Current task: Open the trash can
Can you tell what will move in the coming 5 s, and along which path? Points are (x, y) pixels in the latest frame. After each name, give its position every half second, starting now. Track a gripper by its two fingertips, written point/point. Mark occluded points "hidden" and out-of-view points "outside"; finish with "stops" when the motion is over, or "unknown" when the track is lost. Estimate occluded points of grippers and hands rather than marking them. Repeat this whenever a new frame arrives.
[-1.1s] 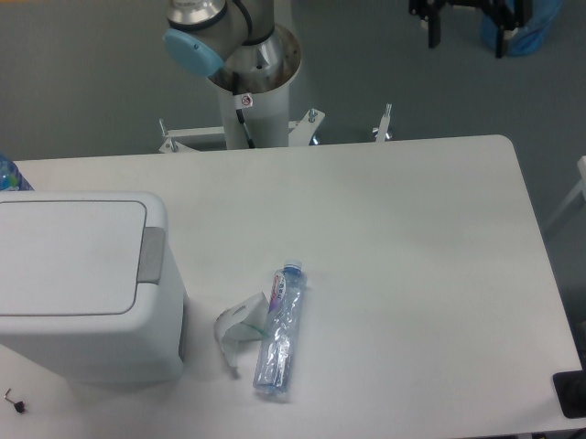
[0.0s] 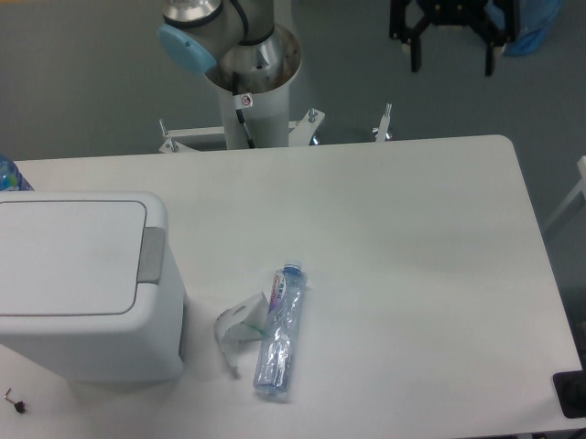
gripper: (488, 71)/(420, 69) (471, 96)/(399, 100) (401, 141)/(330, 145) (333, 199)/(262, 205) (281, 227)/(207, 231) (254, 238)/(181, 240) (241, 250)/(170, 251) (240, 252)/(169, 253) (235, 254)/(164, 254) stops

